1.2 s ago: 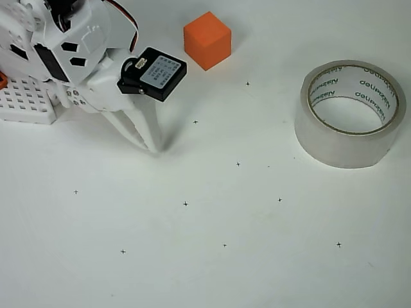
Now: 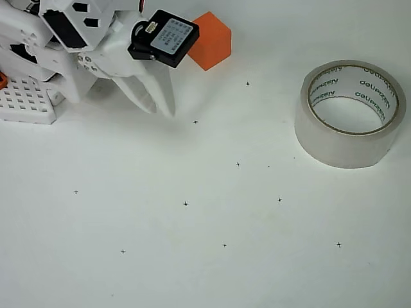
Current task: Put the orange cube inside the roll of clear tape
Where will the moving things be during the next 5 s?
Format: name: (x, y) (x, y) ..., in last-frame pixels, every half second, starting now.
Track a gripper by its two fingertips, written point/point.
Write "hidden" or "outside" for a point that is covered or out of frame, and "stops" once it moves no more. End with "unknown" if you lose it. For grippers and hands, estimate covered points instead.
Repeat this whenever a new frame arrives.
orange cube: (207, 40) (207, 40) (207, 40) (207, 40) (207, 40) (207, 40) (208, 41) (206, 41) (200, 41) (195, 42) (193, 43)
white robot gripper: (153, 113)/(173, 117) (158, 76)/(200, 84) (164, 42)/(223, 54) (171, 21)/(235, 38) (183, 3)/(244, 29) (180, 8)/(239, 38) (183, 11)/(239, 41) (183, 14)/(236, 44) (174, 23)/(227, 53) (168, 33)/(218, 62) (170, 40)/(211, 64)

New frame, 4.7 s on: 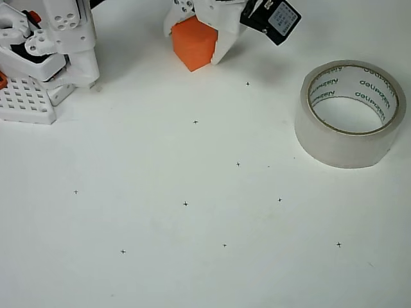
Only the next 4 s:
orange cube: (194, 42) (193, 44) (222, 35) (249, 33) (288, 42) (319, 49) (330, 68) (340, 86) (351, 104)
white robot gripper: (166, 37)/(214, 64) (172, 42)/(209, 64) (198, 37)/(240, 52) (223, 38)/(270, 49) (261, 51)/(312, 56) (293, 63)/(344, 62) (301, 67)/(359, 63) (309, 71)/(373, 64) (317, 75)/(387, 65)

